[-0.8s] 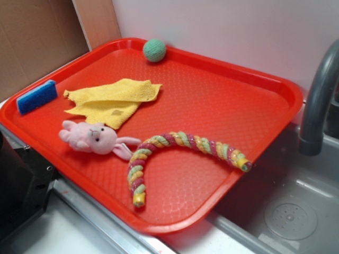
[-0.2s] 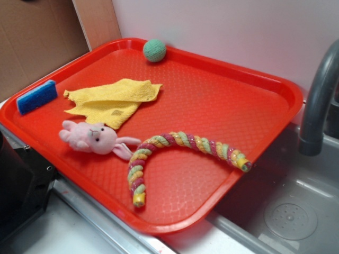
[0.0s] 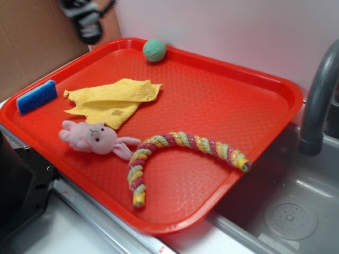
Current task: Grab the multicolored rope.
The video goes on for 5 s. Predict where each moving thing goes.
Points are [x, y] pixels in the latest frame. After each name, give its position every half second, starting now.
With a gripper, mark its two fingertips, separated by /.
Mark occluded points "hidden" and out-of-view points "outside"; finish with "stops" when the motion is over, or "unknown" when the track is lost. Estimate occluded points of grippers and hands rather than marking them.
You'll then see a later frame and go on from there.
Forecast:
multicolored rope: [173, 141] [173, 141] [173, 141] [173, 141] [173, 141] [173, 141] [173, 141] [149, 134] [108, 120] [112, 89] [132, 66]
pink plush bunny: [96, 139] [96, 139] [96, 139] [96, 139] [96, 139] [96, 139] [96, 139] [86, 139] [74, 139] [72, 137] [71, 137]
black robot gripper: [92, 41]/[87, 11] [132, 81]/[146, 48] [147, 102]/[176, 70] [151, 101]/[179, 68] [172, 133]/[206, 96] [188, 155]/[219, 121] [205, 177]/[232, 146] [182, 155]/[205, 128] [132, 101]/[141, 76] [140, 48]/[121, 29] [169, 19]/[132, 4]

